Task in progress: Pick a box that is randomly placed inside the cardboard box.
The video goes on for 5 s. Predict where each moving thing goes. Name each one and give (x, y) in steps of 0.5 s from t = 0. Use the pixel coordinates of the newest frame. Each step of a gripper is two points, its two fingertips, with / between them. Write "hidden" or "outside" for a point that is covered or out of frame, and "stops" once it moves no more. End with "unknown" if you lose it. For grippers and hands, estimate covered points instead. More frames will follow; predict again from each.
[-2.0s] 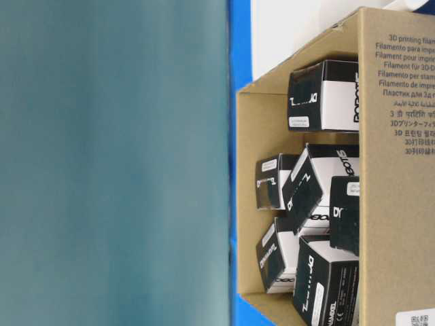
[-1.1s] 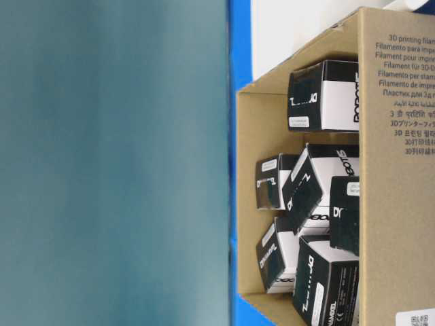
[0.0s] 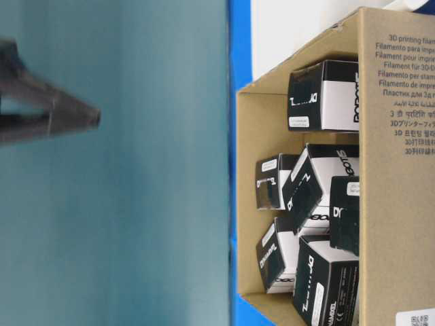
small black and white box: (280, 255) (280, 255) (280, 255) (280, 255) (280, 255) (280, 255) (282, 258) (280, 256) (276, 264) (195, 276) (117, 237)
black robot gripper: (99, 113)/(98, 122) (145, 210)/(143, 218) (176, 250)/(174, 257) (202, 242)/(204, 270) (228, 233)/(233, 283) (253, 227)/(263, 290) (274, 227)/(290, 293) (283, 220)/(295, 286) (277, 235)/(292, 296) (185, 244)/(192, 302) (106, 205)/(115, 262)

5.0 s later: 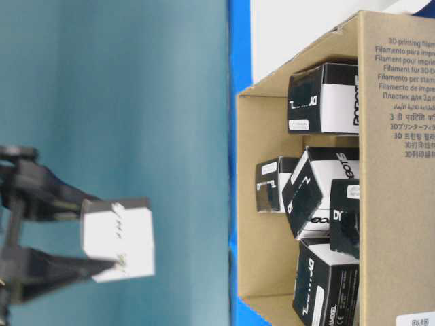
small black and white box: (118, 239) (76, 160) (80, 81) (119, 28) (166, 9) (207, 13) (247, 22) (279, 29) (281, 32) stops
black robot gripper: (107, 206)/(116, 264) (65, 128)/(78, 182) (70, 50)/(81, 99) (111, 4)/(120, 40) (161, 1)/(171, 11) (203, 11)/(215, 9) (243, 24)/(257, 13) (274, 35)/(291, 17) (258, 40)/(276, 23) (176, 45)/(195, 34) (106, 49)/(124, 39)

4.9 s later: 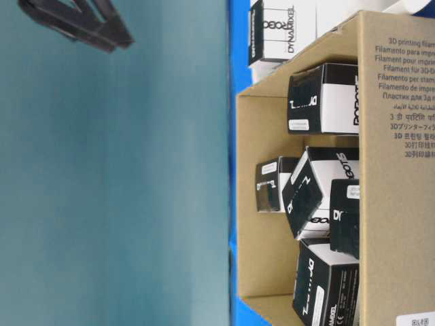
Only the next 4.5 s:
black robot gripper: (113, 50)/(133, 42) (81, 46)/(96, 31) outside outside outside outside outside outside outside outside

